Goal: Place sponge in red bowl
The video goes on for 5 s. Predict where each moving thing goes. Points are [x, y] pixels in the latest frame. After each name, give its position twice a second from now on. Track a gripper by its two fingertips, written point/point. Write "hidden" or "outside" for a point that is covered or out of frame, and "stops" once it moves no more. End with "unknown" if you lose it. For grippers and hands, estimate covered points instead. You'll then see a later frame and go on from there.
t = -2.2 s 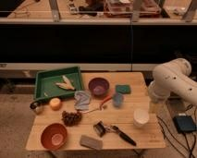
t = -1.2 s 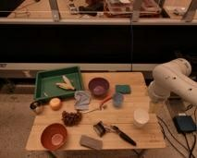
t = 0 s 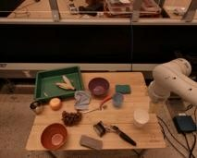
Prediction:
robot's right gripper: [151, 112]/[146, 94] [151, 111]/[146, 93] [146, 94]/[140, 77] [139, 80]/[132, 64] [138, 79]/[132, 63] [138, 79]/[132, 63] [135, 86]/[129, 71] [132, 94]/[126, 80] [135, 98]/[130, 85] [136, 97]/[132, 84] [133, 95]/[130, 83]

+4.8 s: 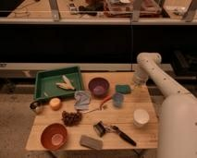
green sponge: [123, 89] [123, 89] [123, 89] [123, 89] [123, 89] [123, 89] [123, 90] [123, 91] [128, 86] [128, 81] [127, 77]
robot's right gripper: [134, 96]/[131, 84] [132, 95]/[129, 83] [132, 95]/[128, 84] [131, 94]/[128, 83] [130, 92]/[127, 81] [129, 93]/[126, 82] [127, 94]/[124, 84] [126, 91]/[125, 89] [131, 84]/[131, 84] [131, 78]/[131, 78] [130, 74]/[130, 73]

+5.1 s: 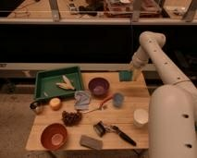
green sponge: [127, 76] [122, 76] [103, 80] [84, 84] [73, 97] [72, 98] [68, 100] [59, 109] [55, 120] [52, 128] [49, 133]
robot's right gripper: [130, 74]/[130, 73] [125, 73]/[125, 72] [106, 74]/[106, 73] [87, 79]/[86, 78] [75, 91]/[74, 90] [73, 92]/[72, 91] [70, 94]/[69, 93] [59, 102]/[57, 101] [53, 115]/[52, 115] [52, 123]/[50, 122] [56, 129]/[44, 125]

